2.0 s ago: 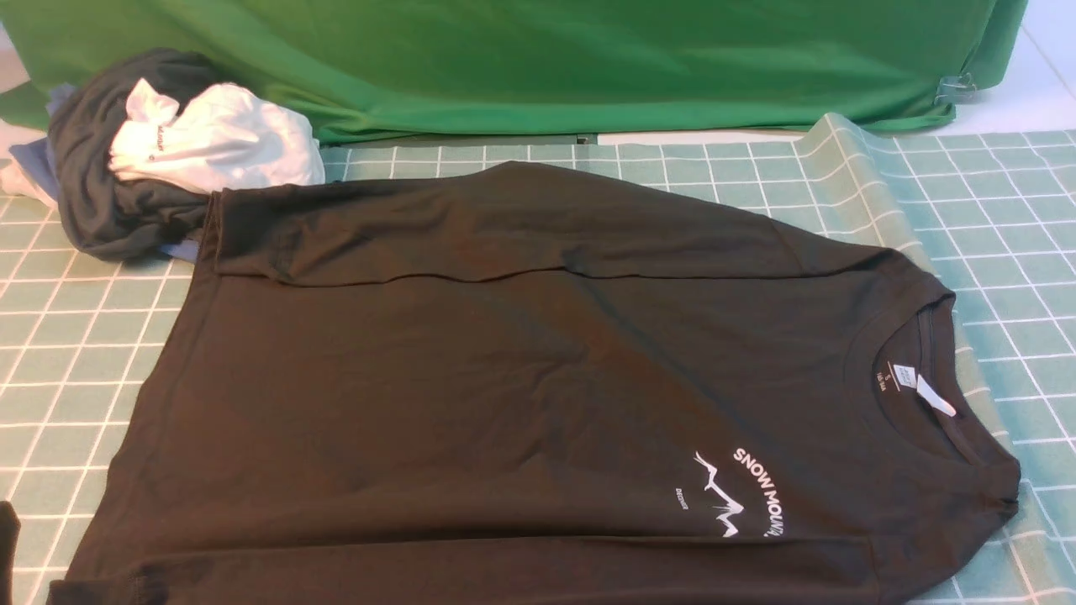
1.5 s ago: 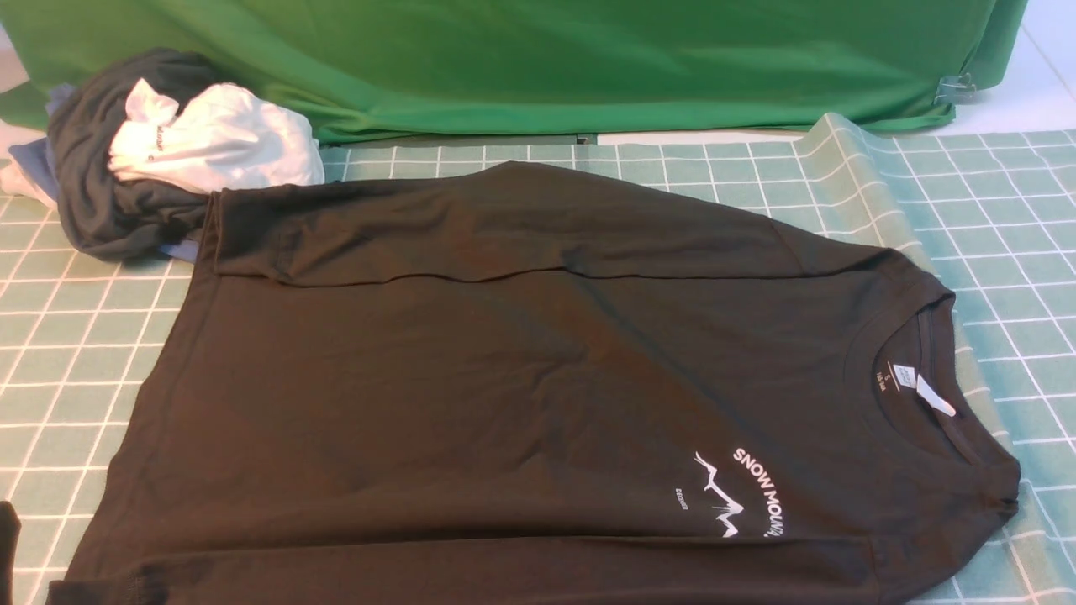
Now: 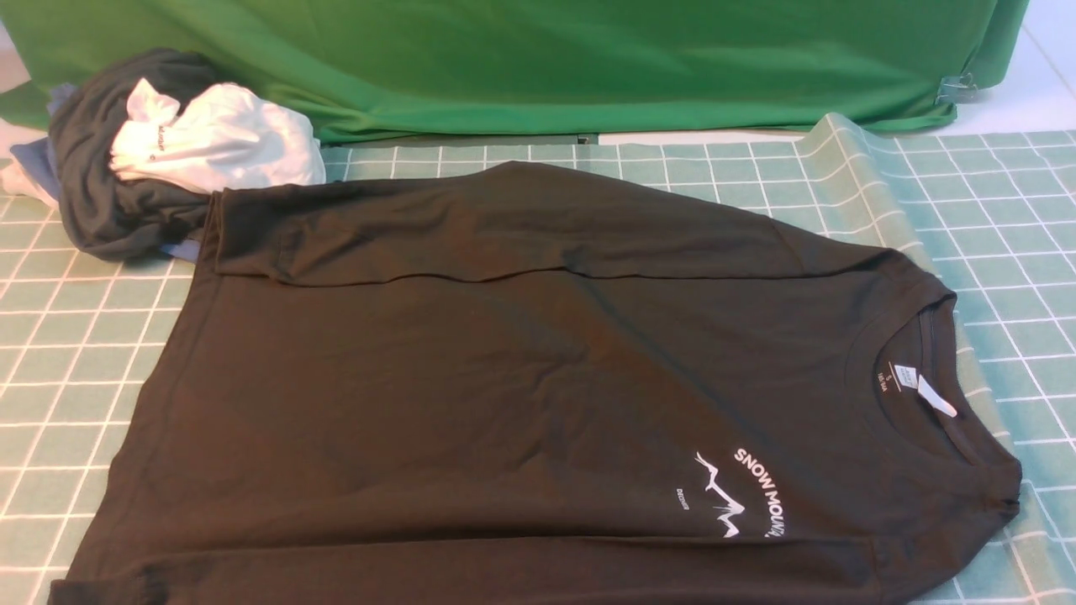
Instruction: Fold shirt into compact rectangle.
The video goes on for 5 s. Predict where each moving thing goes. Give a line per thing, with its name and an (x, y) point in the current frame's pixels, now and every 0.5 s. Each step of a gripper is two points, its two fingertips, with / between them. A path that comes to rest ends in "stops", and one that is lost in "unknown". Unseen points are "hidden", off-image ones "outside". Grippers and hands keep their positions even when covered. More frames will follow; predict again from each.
black long-sleeved shirt: (531, 412) (531, 412) (531, 412) (531, 412) (531, 412) (528, 412) (520, 409) stops
robot's left gripper: outside (132, 478)/(132, 478) (68, 593)/(69, 593) (28, 576)/(65, 571) (55, 600)/(112, 592) (66, 562)/(67, 562) (79, 380)/(81, 379) (103, 316)/(104, 316) (89, 304)/(134, 296) (233, 455)/(237, 455) (195, 593)/(196, 593)
robot's right gripper: outside outside (1060, 427)/(1063, 425) (1039, 407)/(1044, 404) (1029, 378)/(1034, 375) (1029, 378)/(1034, 375) (1024, 357)/(1031, 352) (1022, 355)/(1032, 349) (995, 389)/(1026, 370) (813, 539)/(840, 482) (775, 597)/(801, 532)

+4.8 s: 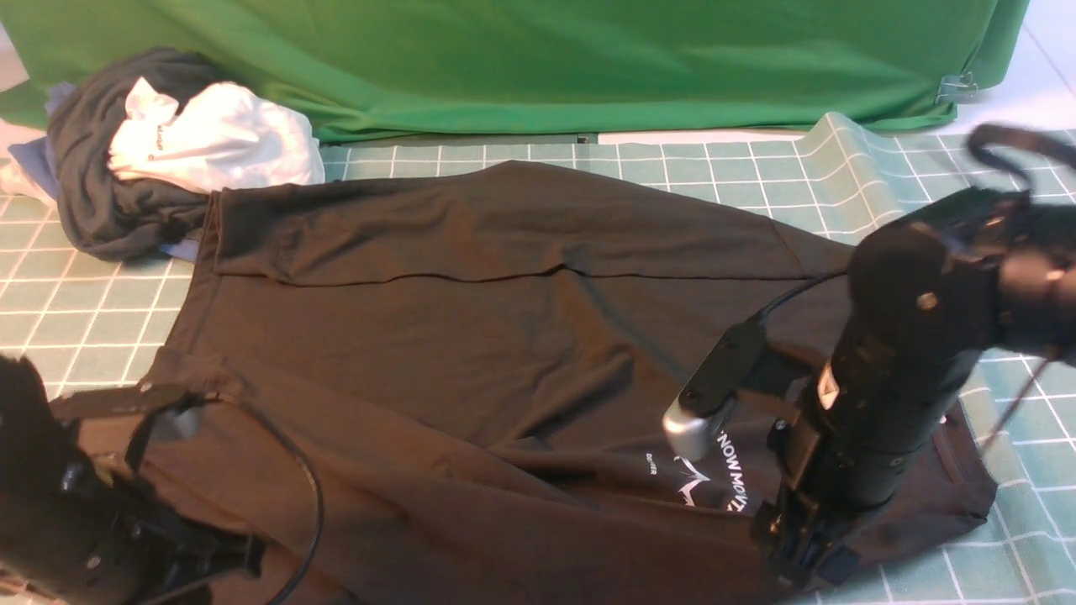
black long-sleeved shirt: (514, 408) (520, 412) (534, 419) (562, 432) (578, 440) stops
robot's left gripper: (200, 603)/(201, 603) (198, 586)/(199, 586) (192, 603)/(193, 603) outside (167, 590)/(169, 590) (182, 475)/(191, 474) (226, 420)/(304, 425) (270, 441)/(276, 442) (257, 405)/(264, 406) (240, 408)/(301, 412) (262, 438)/(266, 439)
robot's right gripper: (786, 581)/(814, 518) outside/(793, 583) outside outside outside (933, 545)/(952, 513) (939, 531)/(963, 496) (938, 530)/(962, 495) (926, 515)/(950, 480) stops

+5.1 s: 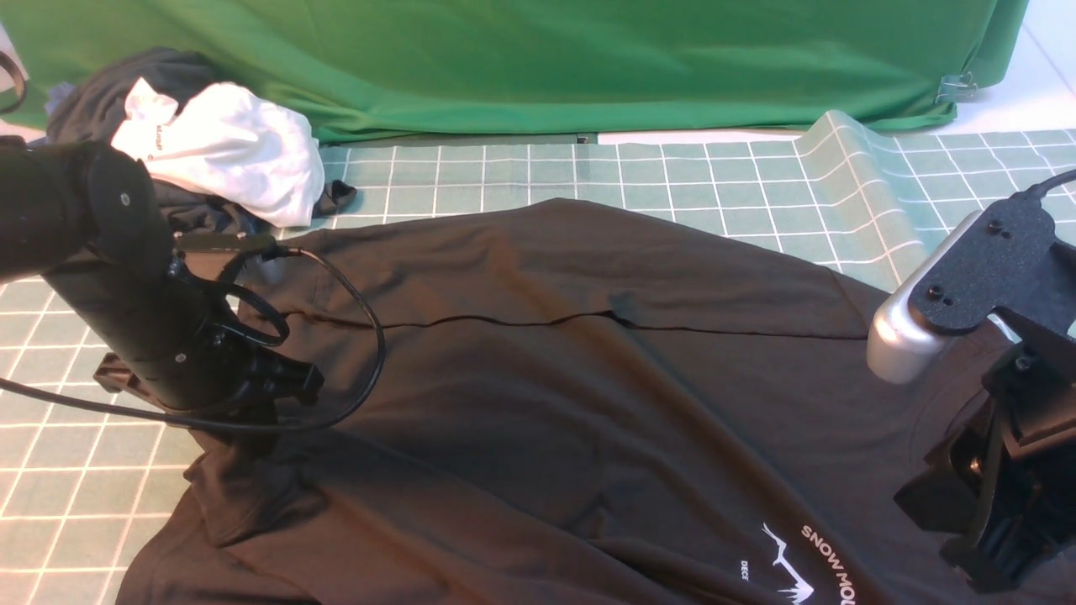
robot's left gripper: (262, 440)/(265, 441) (245, 451)/(298, 456) (260, 433)/(279, 436) (291, 384)/(292, 384) (291, 213)/(292, 213) (254, 253)/(274, 255) (189, 269)/(217, 271) (158, 567)/(184, 567) (122, 596)/(226, 583) (186, 579)/(209, 575) outside
robot's right gripper: (921, 509)/(945, 475) (921, 508)/(945, 474) (912, 497)/(937, 464) (912, 482)/(936, 448) (969, 403)/(997, 370) (967, 417)/(996, 385) (960, 451)/(990, 415) (943, 435)/(974, 396) (928, 416)/(958, 377) stops

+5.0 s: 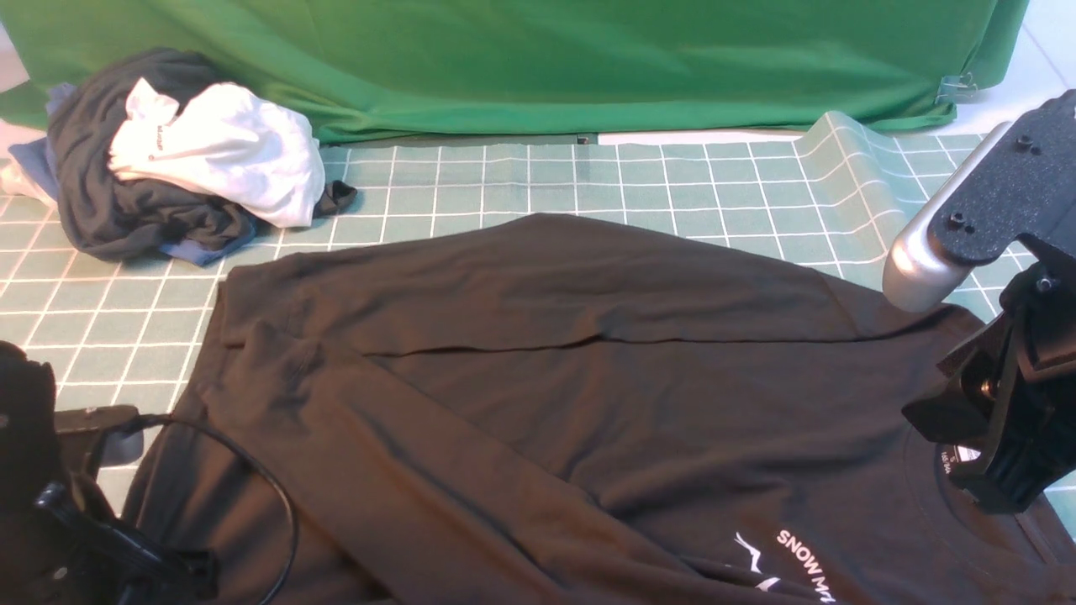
robot's left gripper: outside outside outside outside outside outside (195, 582)/(205, 581) (192, 300)/(205, 296) (217, 309)/(277, 298) (253, 287)/(259, 286) (241, 283)/(245, 283)
robot's right gripper: (930, 419)/(960, 379) (902, 519)/(937, 454) outside/(896, 580) outside (894, 576)/(895, 573) (889, 531)/(896, 517) (940, 496)/(965, 464) (957, 435)/(959, 432) stops

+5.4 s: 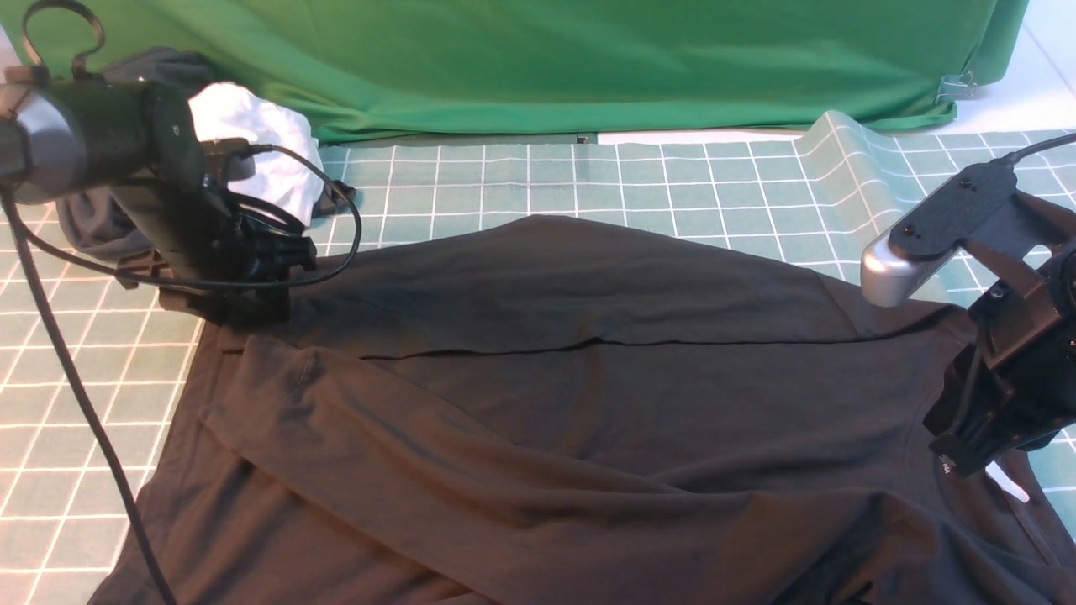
robot's left gripper: (230, 315)/(281, 311) (248, 311)/(251, 310) (230, 246)/(235, 246) (219, 269)/(276, 266) (227, 323)/(284, 319) (253, 308)/(255, 308) (250, 281)/(252, 281) (229, 262)/(231, 262) (206, 506)/(209, 506) (148, 523)/(207, 514) (141, 542)/(146, 542)
robot's right gripper: (946, 433)/(950, 428) (944, 434)/(950, 428) (930, 431)/(936, 425) (937, 448)/(944, 441) (934, 445)/(941, 436) (933, 446)/(942, 436) (932, 444)/(941, 434) (926, 435)/(935, 425) (913, 416)/(923, 404) (1007, 453)/(1020, 440) outside/(1052, 584)

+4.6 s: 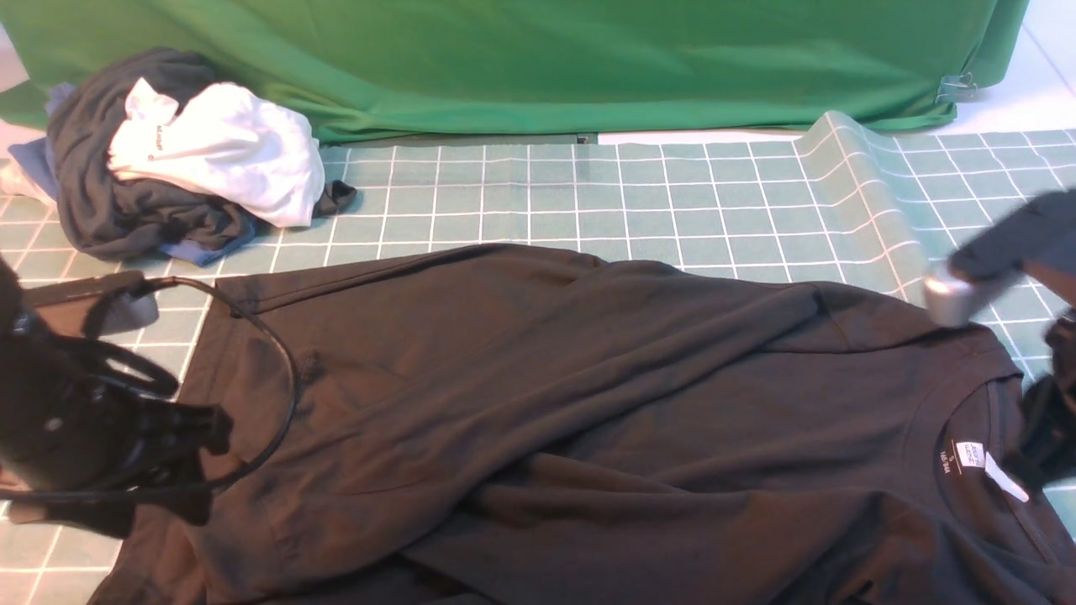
robot's left gripper: (136, 519)/(198, 510) (144, 536)/(145, 536) (152, 521)/(153, 521) (151, 521)/(153, 520) (159, 471)/(160, 470) (248, 292)/(249, 292) (366, 301)/(367, 301) (314, 171)/(315, 171) (301, 172)/(302, 172) (283, 242)/(284, 242) (272, 210)/(273, 210)
robot's right gripper: (1035, 470)/(1049, 457) outside/(1036, 574) outside outside outside (1028, 366)/(1043, 359) (995, 350)/(1008, 344) (994, 352)/(1009, 343) (1015, 314)/(1042, 305) (864, 310)/(907, 281) (876, 357)/(908, 335)

